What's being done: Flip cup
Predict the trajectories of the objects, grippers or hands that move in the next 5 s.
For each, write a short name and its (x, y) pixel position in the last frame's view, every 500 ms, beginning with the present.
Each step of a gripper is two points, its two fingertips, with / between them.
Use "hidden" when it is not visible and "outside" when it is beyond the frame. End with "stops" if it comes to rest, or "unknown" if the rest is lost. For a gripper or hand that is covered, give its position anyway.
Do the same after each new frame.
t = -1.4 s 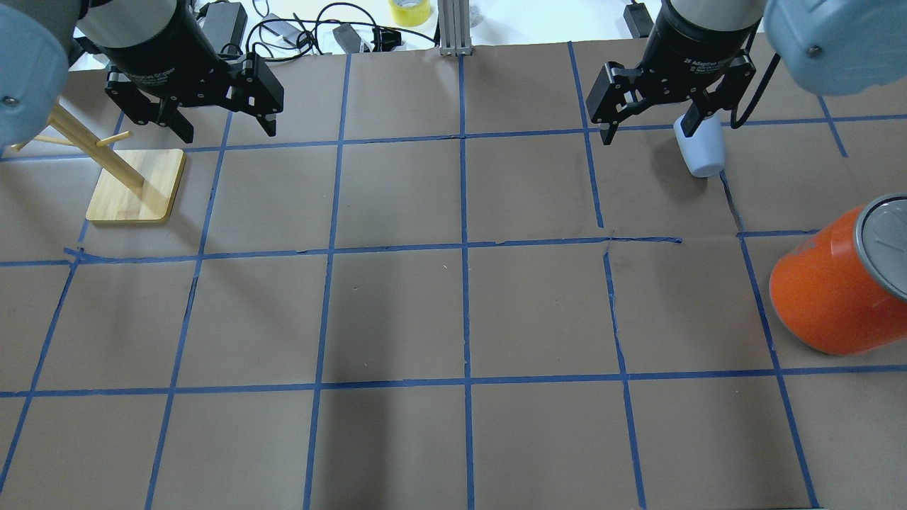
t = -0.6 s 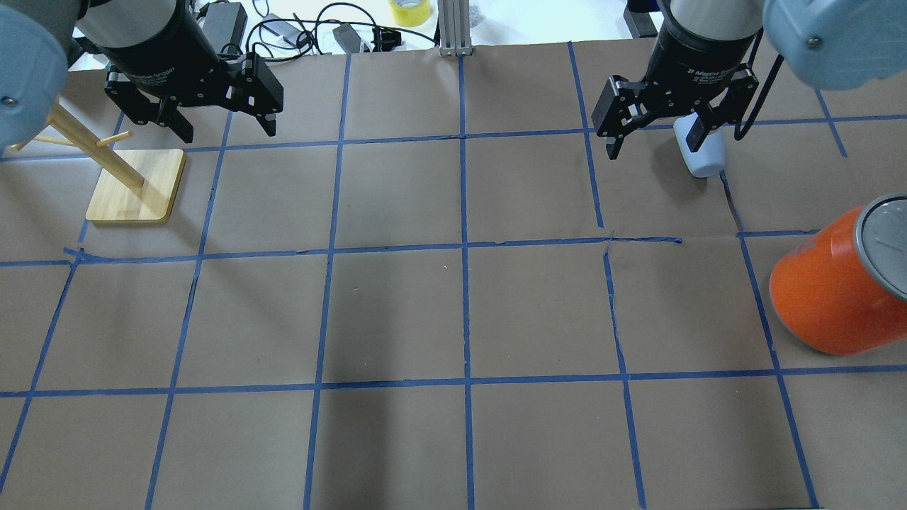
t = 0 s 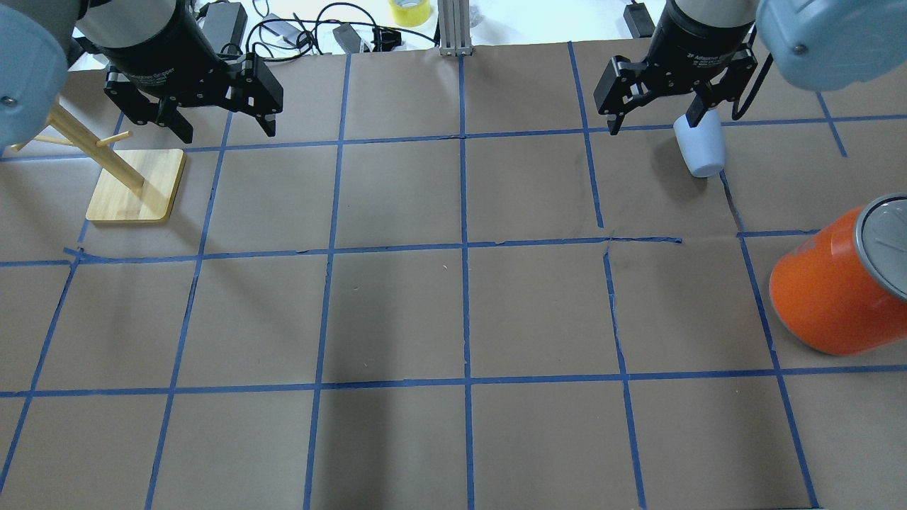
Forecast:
robot's right gripper: (616, 129)/(687, 122) (656, 109)/(720, 107) (692, 117)/(749, 115) (681, 129)/(732, 126) (684, 136)/(732, 132) (680, 136)/(726, 133) (677, 135)/(723, 132) (676, 136)/(722, 132) (674, 138)/(718, 134) (679, 140)/(710, 137) (687, 140)/(704, 138)

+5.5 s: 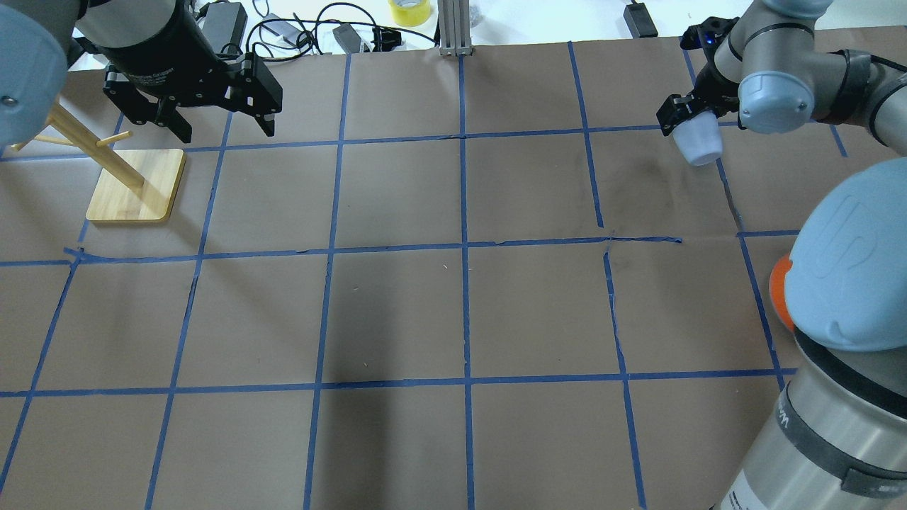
pale blue cup: (694, 135) (647, 136) (571, 160) (516, 182) (484, 200) (452, 217) (435, 227) stops
robot's right gripper: (678, 129)/(690, 127) (626, 132)/(638, 127) (548, 159)/(557, 150) (479, 197)/(484, 186) (443, 222)/(443, 210) (422, 236)/(421, 223) (422, 239)/(420, 227) (422, 243)/(421, 230) (423, 246)/(421, 228) (425, 255)/(421, 220) (425, 256)/(421, 219)

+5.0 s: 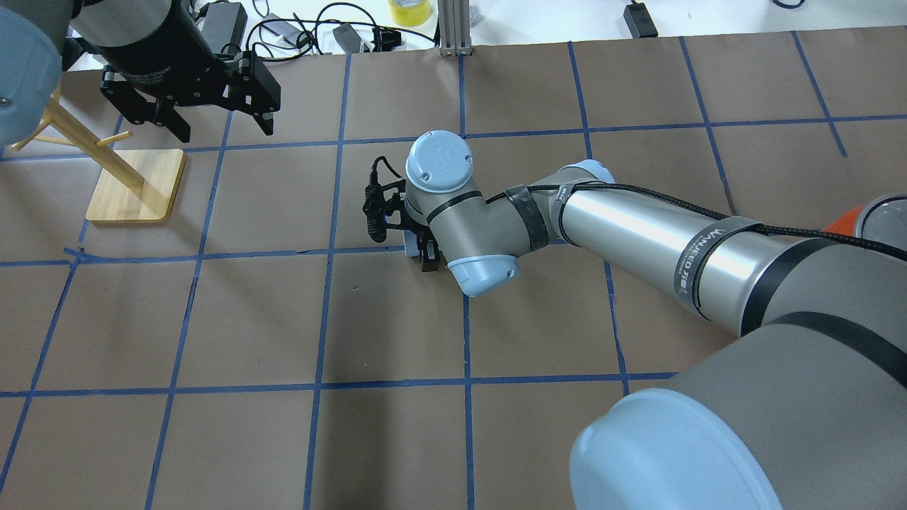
pale blue cup: (434, 231) (434, 231) (434, 231) (434, 231) (434, 231) (434, 231) (434, 231) (433, 231) (426, 221) (409, 187) (350, 150)
robot's left gripper: (192, 137)/(268, 129) (193, 137)/(268, 130) (197, 143)/(271, 135) (245, 150)/(306, 133) (306, 192)/(355, 172) (353, 215)/(392, 196) (386, 224)/(420, 203) (402, 225)/(434, 204) (418, 219)/(427, 212) (421, 184)/(423, 182) (365, 131)/(368, 130)
robot's right gripper: (425, 256)/(421, 219) (418, 252)/(415, 214) (432, 242)/(430, 203) (475, 219)/(478, 178) (534, 203)/(551, 155) (590, 207)/(629, 156) (627, 179)/(687, 139) (610, 137)/(682, 113) (607, 150)/(685, 136) (614, 150)/(694, 135) (617, 146)/(697, 133)

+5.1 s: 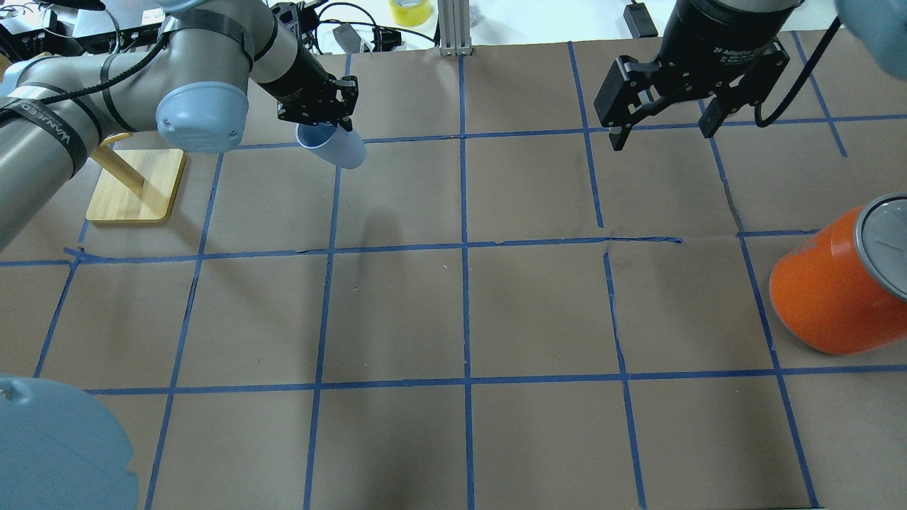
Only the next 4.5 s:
pale blue cup: (330, 142) (270, 149) (259, 162) (257, 167) stops
robot's left gripper: (348, 127)/(351, 126) (286, 140)/(288, 140) (277, 156)/(280, 156) (269, 161)/(272, 161) (268, 161)/(271, 161) (260, 159)/(278, 161) (239, 132)/(290, 139) (241, 125)/(301, 130) (223, 130)/(292, 134) (210, 124)/(282, 128)
robot's right gripper: (618, 144)/(699, 132) (621, 133)/(704, 129) (629, 120)/(713, 115) stops

